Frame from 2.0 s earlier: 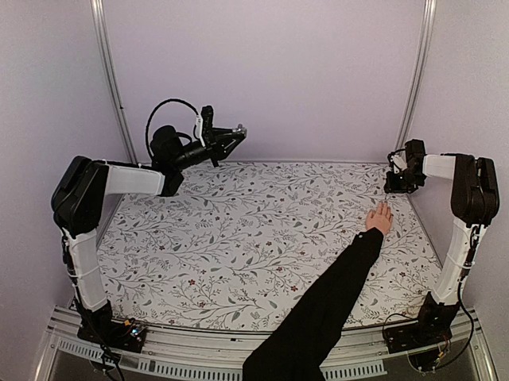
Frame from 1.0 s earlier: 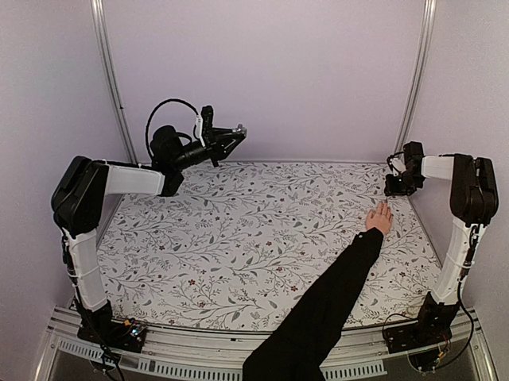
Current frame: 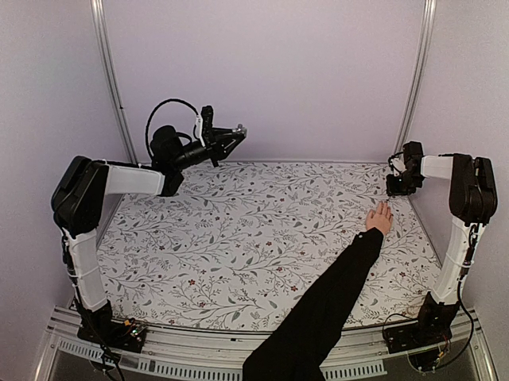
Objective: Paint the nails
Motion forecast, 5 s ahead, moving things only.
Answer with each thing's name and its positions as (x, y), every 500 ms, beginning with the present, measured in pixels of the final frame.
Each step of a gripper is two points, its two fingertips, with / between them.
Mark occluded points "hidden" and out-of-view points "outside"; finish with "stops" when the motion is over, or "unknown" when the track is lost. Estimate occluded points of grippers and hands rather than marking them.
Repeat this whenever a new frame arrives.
small glass nail polish bottle: (239, 131) (239, 133) (239, 133) (239, 133) (239, 133) (239, 133) (239, 133) (240, 133) (246, 152) (252, 186) (264, 216)
nail polish brush with black cap: (388, 193) (390, 191) (388, 192) (388, 193) (387, 192) (386, 189) (386, 177) (385, 158) (367, 145) (335, 146) (314, 166)
robot's left gripper: (240, 133)/(242, 136) (240, 135)/(242, 138) (240, 135)/(242, 138) (240, 135)/(242, 138) (240, 135)/(242, 138) (240, 135)/(242, 138) (240, 135)/(241, 138) (240, 135)/(242, 139) (248, 155)/(249, 159) (254, 185)/(254, 189) (266, 220)/(267, 225)
robot's right gripper: (389, 190)/(392, 190) (391, 189)/(394, 189) (390, 189)/(393, 189) (389, 190)/(392, 190) (387, 190)/(391, 190) (386, 188)/(389, 188) (387, 173)/(390, 173) (386, 156)/(389, 156) (370, 141)/(372, 142) (332, 139)/(334, 138) (315, 156)/(315, 154)

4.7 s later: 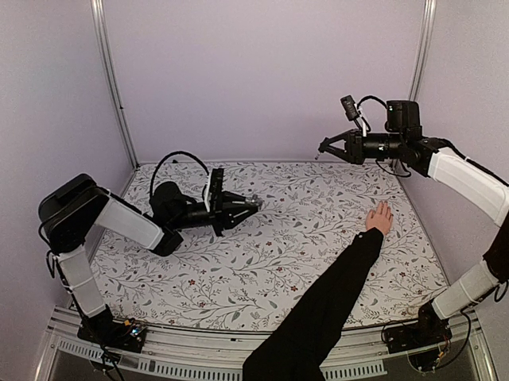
small glass nail polish bottle: (254, 202) (272, 228) (283, 243) (285, 245) (287, 247) (287, 249) stops
nail polish brush with black cap: (321, 149) (307, 182) (298, 210) (297, 218) (293, 225) (290, 230) (291, 231) (292, 232) (293, 233) (293, 233) (290, 236)
robot's left gripper: (257, 204)/(257, 209) (275, 230)/(275, 236) (287, 244)/(287, 251) (289, 245)/(289, 253) (291, 247)/(290, 254) (291, 248)/(291, 255) stops
robot's right gripper: (323, 145)/(324, 144) (310, 178)/(310, 175) (301, 207)/(299, 202) (301, 214)/(300, 209) (295, 223)/(294, 218) (292, 228)/(291, 222) (293, 228)/(292, 223) (294, 229)/(293, 223) (294, 231)/(293, 225) stops

